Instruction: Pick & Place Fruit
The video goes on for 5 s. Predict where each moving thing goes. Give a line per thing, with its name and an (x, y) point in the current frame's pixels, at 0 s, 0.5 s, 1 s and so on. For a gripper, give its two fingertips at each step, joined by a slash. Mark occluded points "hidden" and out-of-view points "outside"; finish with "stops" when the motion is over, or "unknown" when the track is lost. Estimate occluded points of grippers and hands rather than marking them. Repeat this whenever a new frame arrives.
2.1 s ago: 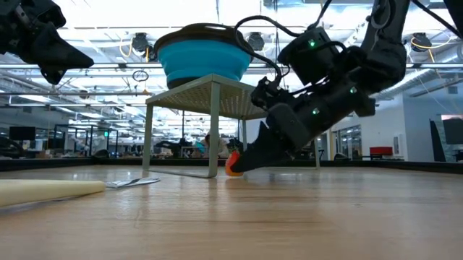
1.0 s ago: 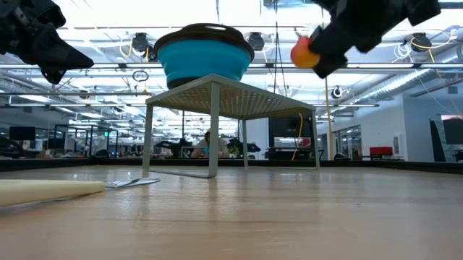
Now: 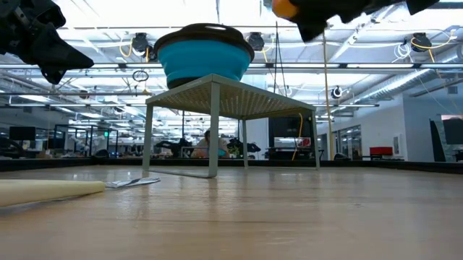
right gripper: (289, 0)/(288, 6) outside outside outside (228, 0)/(233, 2) (222, 21)/(226, 25) (227, 36)/(231, 40) (229, 39)/(233, 44) (229, 27)/(233, 34) (232, 7)/(235, 12) (235, 0)/(238, 0)

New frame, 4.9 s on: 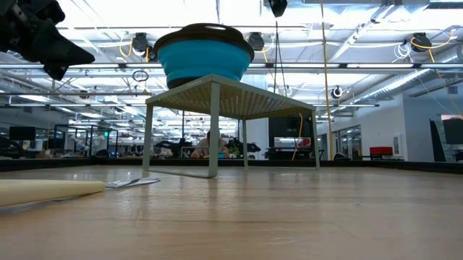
left gripper: (95, 59)/(92, 58) (95, 59)/(92, 58) (106, 54)/(103, 53) (120, 48)/(117, 47) (129, 45)/(126, 43) outside outside outside outside outside (51, 62)/(42, 56)
right gripper: (235, 0)/(238, 0) outside outside outside (367, 5)/(370, 5) (367, 17)/(370, 18) (367, 28)/(370, 31) (365, 41)/(367, 44) stops

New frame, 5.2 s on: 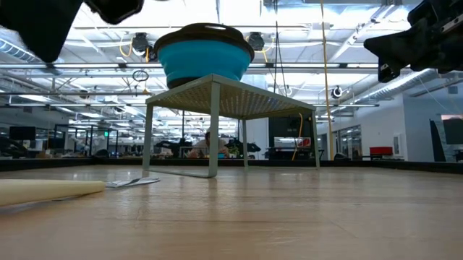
metal utensil with cream handle: (67, 188) (67, 188) (67, 188) (67, 188) (67, 188) (68, 188) (85, 188) (81, 176) (93, 134) (181, 80) (269, 25)
left gripper: (51, 62)/(42, 56) (20, 127)/(9, 124) (67, 129)/(22, 139) (52, 171)/(0, 174) (42, 212)/(0, 211) (9, 215)/(0, 210) (3, 212)/(0, 206) (5, 193)/(0, 188) (33, 141)/(24, 135) (147, 87)/(145, 74) (261, 32)/(267, 12)
right gripper: (363, 43)/(365, 46) (364, 40)/(365, 43) (364, 40)/(365, 43) (364, 40)/(365, 43) (364, 40)/(365, 43) (364, 40)/(365, 43) (364, 40)/(365, 43) (364, 38)/(366, 41) (368, 31)/(370, 34) (377, 21)/(378, 24) (385, 11)/(387, 15)

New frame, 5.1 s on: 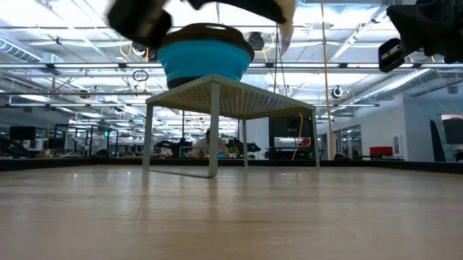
metal utensil with cream handle: (287, 14) hidden hidden hidden (317, 0) (309, 3) (298, 8) (299, 12) (299, 13) (297, 11) (297, 10)
left gripper: (284, 22)/(291, 0) outside outside outside (311, 15)/(323, 0) (304, 18)/(317, 4) (294, 23)/(310, 10) (296, 27)/(311, 15) (295, 28)/(311, 16) (292, 24)/(307, 14) (292, 23)/(307, 13)
right gripper: (387, 9)/(389, 13) (390, 5)/(392, 8) (393, 2)/(395, 2) (377, 0)/(379, 0) (347, 0)/(351, 0) (329, 0)/(332, 1) (320, 0)/(323, 2) (319, 0)/(322, 1) (318, 1)/(321, 2) (319, 4)/(320, 6) (318, 3)/(319, 6)

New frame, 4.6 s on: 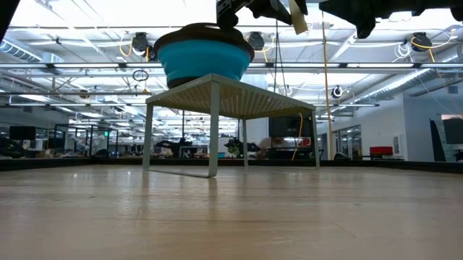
metal utensil with cream handle: (297, 10) (297, 10) (299, 11) (307, 13) (316, 13) (319, 14) (322, 16) (324, 17) (334, 20) (345, 22) (327, 31)
left gripper: (292, 24)/(307, 14) (292, 23)/(307, 13) (294, 24)/(309, 14) (303, 27)/(318, 16) (314, 30)/(328, 15) (317, 32)/(330, 15) (319, 30)/(330, 13) (320, 29)/(331, 11) (327, 17)/(330, 6) (335, 2)/(329, 0) outside
right gripper: (319, 4)/(320, 7) (318, 2)/(319, 5) (314, 6)/(316, 9) (311, 8)/(310, 18) (313, 0)/(306, 25) (312, 1)/(303, 27) (311, 3)/(304, 24) (309, 5)/(305, 21) (320, 10)/(316, 23) (333, 16)/(330, 27) (318, 26)/(315, 36)

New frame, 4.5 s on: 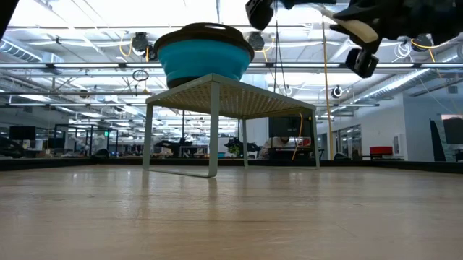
metal utensil with cream handle: (345, 22) (327, 31) (308, 40) (289, 48) (281, 72) (277, 81) (274, 85) (277, 87) (279, 90) (282, 91) (284, 93)
right gripper: (333, 16)/(330, 27) (318, 26)/(315, 36) (302, 37)/(300, 45) (287, 48)/(286, 55) (277, 73)/(278, 80) (272, 85)/(273, 90) (267, 88)/(271, 93) (269, 90)/(273, 95) (271, 91)/(275, 96) (272, 92)/(279, 97) (274, 93)/(283, 97)

